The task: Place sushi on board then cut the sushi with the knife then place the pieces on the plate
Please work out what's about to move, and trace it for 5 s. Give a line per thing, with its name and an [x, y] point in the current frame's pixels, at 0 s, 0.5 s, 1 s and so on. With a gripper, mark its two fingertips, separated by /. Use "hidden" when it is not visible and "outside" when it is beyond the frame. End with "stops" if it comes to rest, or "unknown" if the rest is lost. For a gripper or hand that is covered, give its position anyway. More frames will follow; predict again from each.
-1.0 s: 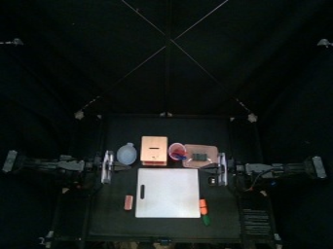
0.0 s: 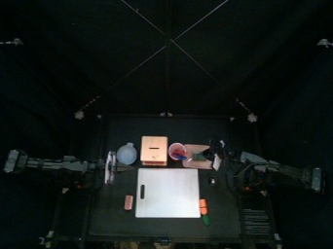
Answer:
dark green sushi roll: [200, 157] [200, 157] [200, 157] [200, 157] [200, 157] [200, 157] [200, 156] [199, 152] [198, 157] [186, 174] [177, 187]
robot's right gripper: [201, 155]/[201, 155] [200, 159]/[203, 151] [201, 161]/[204, 150] [202, 162]/[205, 151] [201, 162]/[204, 151] [200, 163]/[203, 152] [200, 161]/[203, 153] [200, 155]/[203, 147] [198, 163]/[201, 154] [189, 180]/[191, 171] [178, 192]/[178, 182]

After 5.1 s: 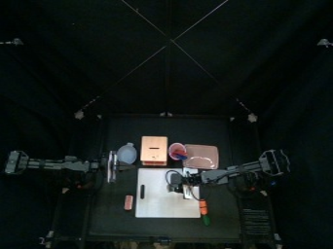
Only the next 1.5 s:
robot's right gripper: [177, 193]/[177, 183] [176, 194]/[176, 184] [171, 194]/[176, 186] [170, 192]/[177, 187]

